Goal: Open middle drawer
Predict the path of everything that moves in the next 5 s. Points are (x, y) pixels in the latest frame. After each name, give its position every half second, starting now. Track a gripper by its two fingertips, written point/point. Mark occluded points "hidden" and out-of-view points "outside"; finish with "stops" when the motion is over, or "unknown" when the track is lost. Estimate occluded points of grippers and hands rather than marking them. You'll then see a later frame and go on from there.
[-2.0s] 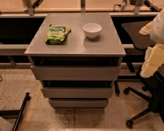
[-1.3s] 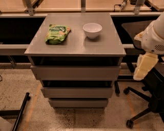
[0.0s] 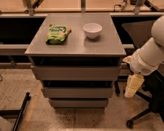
robot gripper: (123, 60)/(127, 96) (116, 69)/(120, 103) (113, 72)/(118, 106) (109, 75)/(113, 107) (106, 78)/(109, 108) (103, 81)/(104, 108) (101, 84)/(102, 109) (101, 86)/(100, 110) (100, 86)/(99, 109) (100, 85)/(98, 107) (101, 85)/(98, 106)

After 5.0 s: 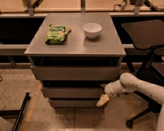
gray drawer: (77, 91) (77, 91) (77, 92) (77, 93) (77, 96) (77, 95) (77, 94) (77, 96) (77, 97) (77, 99) (76, 101)
robot gripper: (101, 85)/(98, 106) (101, 84)/(98, 104) (100, 87)/(97, 102) (98, 91)/(95, 100) (96, 98)/(95, 103) (95, 96)/(95, 101) (95, 96)/(94, 101) (98, 98)/(96, 108) (101, 101)/(97, 116) (103, 102)/(98, 121) (103, 104)/(98, 122)

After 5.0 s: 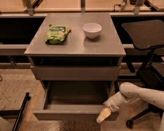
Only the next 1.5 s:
gray drawer: (76, 101) (76, 102) (76, 106) (76, 108)
robot gripper: (103, 104)/(98, 122) (104, 111)/(99, 128) (104, 112)/(100, 130) (105, 111)/(100, 130)

